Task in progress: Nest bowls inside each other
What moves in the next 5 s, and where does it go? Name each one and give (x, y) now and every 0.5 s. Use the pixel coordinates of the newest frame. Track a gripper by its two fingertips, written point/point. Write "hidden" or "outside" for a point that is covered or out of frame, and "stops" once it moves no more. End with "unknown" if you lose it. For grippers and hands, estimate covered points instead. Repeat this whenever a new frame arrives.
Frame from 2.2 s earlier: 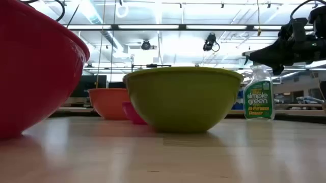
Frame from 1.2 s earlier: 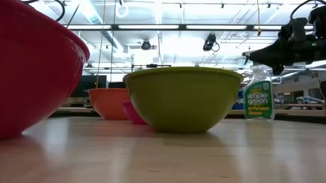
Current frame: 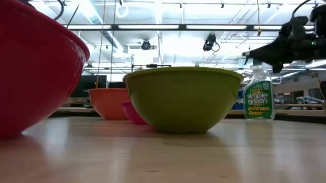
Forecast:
robot's left gripper: (82, 74)/(82, 71) (86, 33)/(86, 26) (85, 28)/(83, 20) (90, 48)/(91, 40) (97, 55)/(100, 50) (95, 64)/(99, 60) (73, 79)/(81, 76) (71, 90)/(86, 85) (73, 87)/(87, 80) (66, 85)/(79, 78) (67, 84)/(80, 77)
robot's right gripper: (248, 53)/(247, 56) (257, 31)/(256, 35) (245, 40)/(245, 44) (220, 34)/(220, 38) (181, 38)/(182, 42) (164, 55)/(166, 58) (154, 70)/(161, 78) (153, 68)/(160, 76) (142, 73)/(150, 80) (143, 93)/(150, 96) (146, 100)/(147, 100)

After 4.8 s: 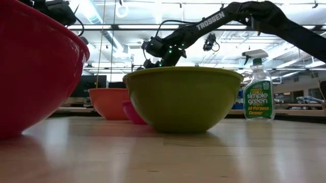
large red bowl: (35, 69) (35, 69) (35, 69) (35, 69) (35, 69) (35, 69) (35, 69) (36, 69) (41, 68) (46, 66) (52, 63)
orange bowl: (119, 103) (121, 102) (116, 84) (111, 67) (90, 42) (65, 18) (34, 8) (33, 23) hidden hidden hidden
robot's left gripper: (66, 84)/(80, 78) (68, 83)/(81, 75) (74, 64)/(84, 55) (68, 51)/(77, 42) (69, 43)/(75, 29) (53, 23)/(54, 7) (63, 19)/(64, 6) (65, 23)/(67, 10) (62, 32)/(62, 18) (110, 43)/(112, 34) (145, 4)/outside
robot's right gripper: (144, 97)/(148, 99) (146, 99)/(146, 99) (142, 93)/(142, 93) (130, 65)/(130, 66) (121, 50)/(122, 50) (93, 26)/(94, 27) (68, 0)/(69, 2) (69, 25)/(70, 26) (59, 49)/(61, 50) (79, 66)/(81, 67) (93, 77)/(95, 77)

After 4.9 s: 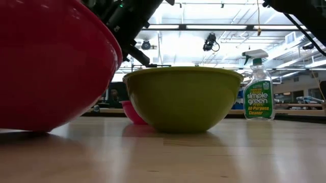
large red bowl: (51, 63) (55, 62) (53, 61) (45, 65) (40, 68) stops
robot's left gripper: (139, 14)/(139, 0) outside outside outside outside (69, 8)/outside (55, 36)/(53, 20) (53, 37)/(52, 21) (53, 37)/(53, 21) (55, 38)/(54, 23) (55, 41)/(56, 26)
robot's right gripper: (91, 75)/(92, 76) (91, 77)/(95, 79) (83, 73)/(95, 80) (72, 55)/(86, 66) (94, 43)/(107, 53) (150, 56)/(155, 60) (170, 75)/(170, 78) (175, 64)/(176, 69) (201, 75)/(204, 80) (199, 90)/(202, 94) (202, 98)/(203, 99)

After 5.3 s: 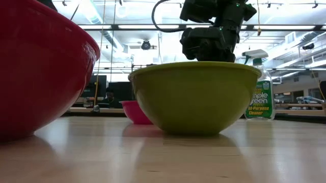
lime green bowl: (195, 96) (156, 53) (89, 6) hidden hidden hidden hidden hidden hidden hidden hidden
robot's left gripper: (56, 37)/(57, 21) (61, 25)/(58, 7) (66, 10)/outside (62, 8)/outside (61, 11)/outside (61, 13)/outside (58, 20)/(52, 2) (44, 63)/(31, 55) (58, 77)/(45, 76) (55, 53)/(44, 44) (64, 37)/(61, 21)
robot's right gripper: (203, 97)/(204, 98) (177, 64)/(178, 65) (126, 23)/(127, 24) (56, 18)/(57, 19) (52, 56)/(57, 58) (52, 37)/(68, 53) (118, 36)/(128, 45) (144, 56)/(151, 60) (147, 41)/(154, 46) (161, 62)/(166, 65) (183, 86)/(190, 88)

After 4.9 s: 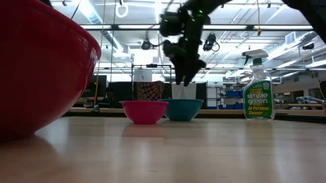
teal bowl: (181, 109) (181, 109) (181, 109) (183, 110) (179, 98) (153, 60) (115, 9) (64, 3) hidden hidden hidden
robot's left gripper: (59, 38)/(55, 23) (77, 41)/(80, 28) (78, 41)/(81, 29) (79, 40)/(82, 27) (76, 28)/(77, 12) (65, 28)/(65, 13) (69, 28)/(69, 15) stops
robot's right gripper: (177, 84)/(184, 86) (192, 97)/(200, 99) (193, 107)/(199, 108) (196, 109)/(197, 109) (189, 96)/(189, 96) (165, 67)/(165, 67) (135, 25)/(136, 26) (83, 20)/(84, 21) (48, 47)/(49, 48) (59, 65)/(69, 71) (76, 44)/(93, 58)

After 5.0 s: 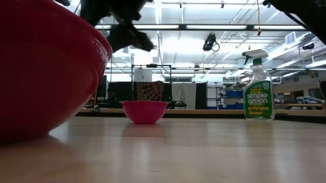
small pink bowl: (144, 112) (144, 112) (144, 112) (144, 112) (146, 111) (125, 83) (89, 37) hidden hidden hidden hidden
robot's right gripper: (76, 44)/(93, 58) (140, 63)/(149, 67) (153, 85)/(160, 87) (158, 108)/(164, 109) (157, 114)/(159, 114) (149, 97)/(149, 97) (112, 49)/(112, 49) (61, 30)/(62, 31) (47, 70)/(48, 71) (42, 47)/(60, 61) (106, 33)/(116, 41)

